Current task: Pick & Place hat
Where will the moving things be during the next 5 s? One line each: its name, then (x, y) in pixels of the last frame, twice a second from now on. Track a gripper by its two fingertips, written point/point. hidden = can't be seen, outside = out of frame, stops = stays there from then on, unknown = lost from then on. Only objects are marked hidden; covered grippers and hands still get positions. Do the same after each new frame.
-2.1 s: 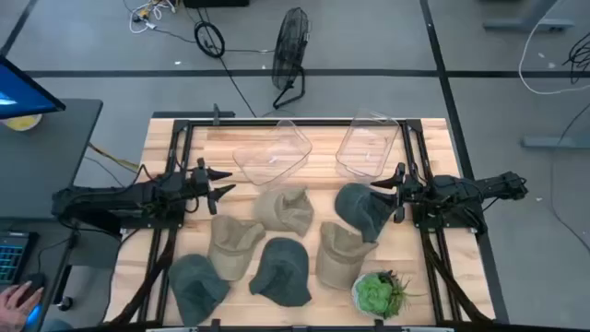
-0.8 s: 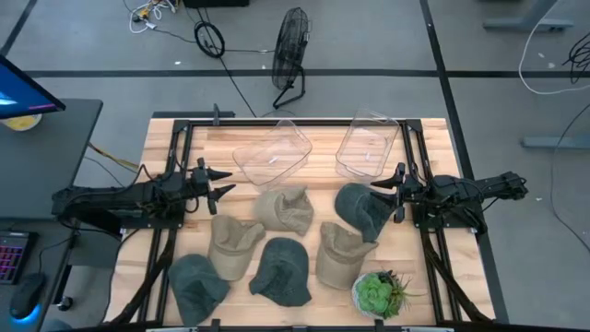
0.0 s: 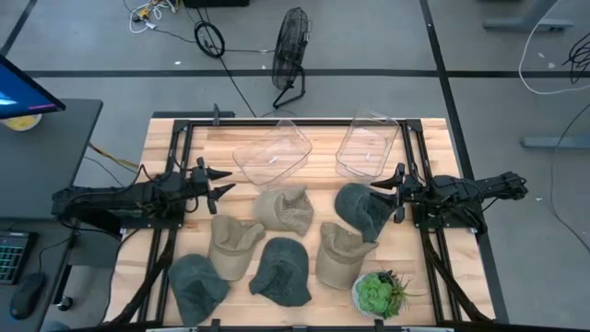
tan cap: (234, 246) (234, 246) (234, 246) (234, 246) (234, 246) (234, 240) (235, 226) (236, 211) (250, 178) (264, 146) (271, 141)
robot's left gripper: (232, 174)/(235, 184) (233, 173)/(235, 182) (234, 179)/(235, 188) (233, 203)/(233, 212) (234, 241)/(233, 249) (236, 243)/(236, 252) (238, 248)/(238, 249) (239, 209)/(239, 210) (270, 155)/(270, 155) stops
robot's right gripper: (370, 193)/(370, 185) (370, 193)/(370, 184) (371, 191)/(371, 183) (376, 179)/(377, 170) (370, 184)/(371, 175) stops

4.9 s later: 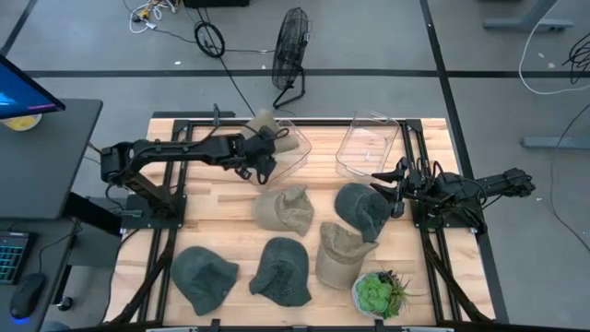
tan cap: (270, 137) (273, 154) (268, 163) (263, 166) (263, 166) (263, 166) (263, 166) (263, 166) (263, 166) hidden hidden
tan cap: (285, 209) (285, 209) (285, 210) (286, 211) (286, 211) (286, 211) (286, 211) (286, 211) (281, 207) (267, 167) (263, 159)
clear plastic container: (273, 155) (272, 156) (267, 160) (264, 163) stops
robot's left gripper: (267, 151)/(267, 151) (272, 170)/(272, 171) (267, 171)/(265, 175) (276, 156)/(274, 166) (278, 179)/(274, 188) (282, 207)/(277, 216) (290, 210)/(284, 220) (285, 213)/(282, 219) (281, 212)/(281, 212) (267, 172)/(266, 172) (266, 159)/(266, 159)
robot's right gripper: (370, 184)/(371, 175) (370, 184)/(371, 175) (369, 185)/(370, 177) (374, 178)/(375, 169) (349, 180)/(351, 171) (322, 192)/(325, 184) stops

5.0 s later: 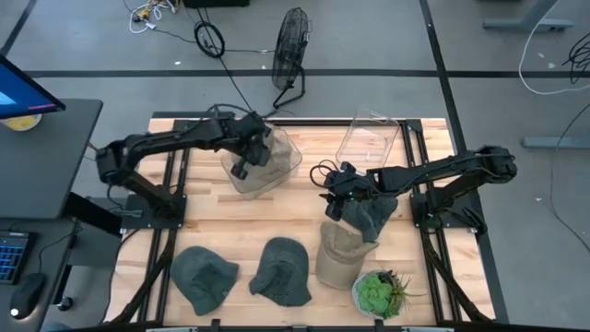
tan cap: (342, 255) (342, 255) (342, 255) (342, 255) (342, 255) (333, 245) (321, 227) (314, 226) (306, 226) stops
dark green cap: (364, 210) (364, 210) (364, 210) (364, 210) (364, 210) (361, 208) (354, 203) (347, 202) (340, 201) (333, 199) (331, 198)
robot's left gripper: (266, 159)/(266, 159) (269, 173)/(269, 173) (266, 171)/(264, 177) (268, 158)/(266, 167) (277, 177)/(275, 184) (279, 193)/(277, 199) (273, 178)/(273, 178) (283, 191)/(281, 196) (298, 201)/(293, 213) (301, 214)/(297, 225) (299, 221)/(299, 223)
robot's right gripper: (320, 195)/(323, 187) (320, 195)/(323, 187) (320, 197)/(323, 189) (333, 224)/(334, 215) (338, 256)/(339, 247) (332, 249)/(333, 248) (320, 213)/(320, 212) (314, 228)/(314, 228) (304, 222)/(303, 222) (306, 223)/(306, 223) (306, 229)/(306, 228)

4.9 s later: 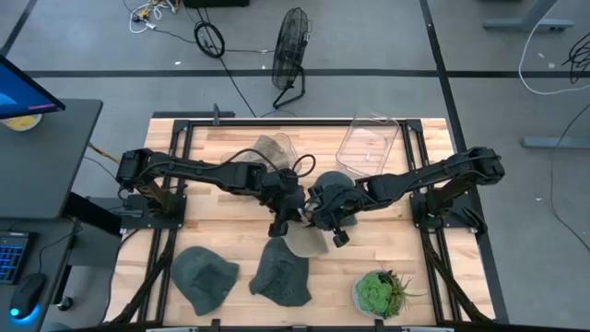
tan cap: (305, 227) (303, 227) (303, 227) (300, 225) (286, 213) (269, 188) (261, 168) stops
dark green cap: (332, 198) (330, 198) (330, 198) (330, 198) (325, 196) (320, 194) stops
robot's left gripper: (300, 219)/(300, 221) (300, 221)/(297, 230) (305, 218)/(303, 230) (301, 224)/(301, 225) (283, 212)/(283, 212) (267, 187)/(267, 188) (255, 158)/(255, 158) (257, 166)/(257, 166) (261, 168)/(260, 170) (257, 162)/(256, 170) (256, 150)/(257, 157)
robot's right gripper: (307, 226)/(307, 226) (305, 225)/(305, 225) (307, 227)/(307, 227) (305, 227)/(305, 227) (306, 231)/(303, 223) (310, 211)/(309, 200) (312, 217)/(311, 209) stops

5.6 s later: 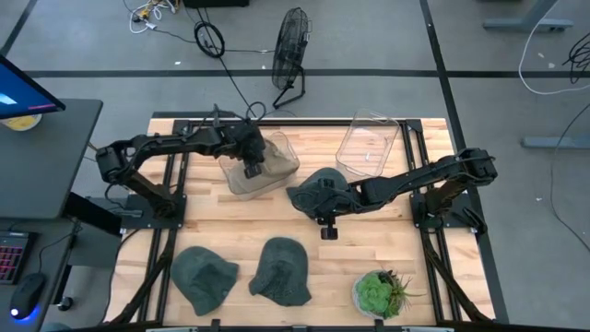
dark green cap: (319, 194) (319, 194) (318, 194) (330, 186) (350, 171) (371, 157) (378, 144) (374, 143) (367, 148) stops
robot's left gripper: (256, 154)/(258, 160) (257, 144)/(259, 151) (265, 169)/(266, 176) (274, 194)/(274, 202) stops
robot's right gripper: (310, 216)/(309, 209) (309, 215)/(309, 207) (310, 183)/(313, 176) (313, 189)/(316, 184) (316, 194)/(316, 194) (364, 152)/(364, 152) (379, 133)/(379, 133) (356, 142)/(356, 142) (354, 147)/(353, 143) (372, 144)/(373, 137) (379, 155)/(379, 155)

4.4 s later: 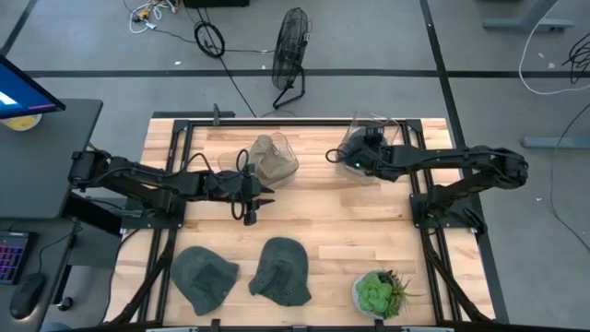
dark green cap: (281, 273) (281, 273) (281, 273) (281, 273) (281, 273) (281, 273) (281, 270) (287, 263) (323, 205) (348, 163) (352, 155)
robot's right gripper: (367, 142)/(368, 135) (381, 150)/(381, 150) (363, 161)/(363, 161) (338, 156)/(338, 156) (305, 221)/(303, 215) (287, 259)/(283, 245) (279, 271)/(277, 259) (282, 258)/(282, 255) (317, 199)/(318, 198) (376, 127)/(376, 126) (366, 133)/(366, 133)

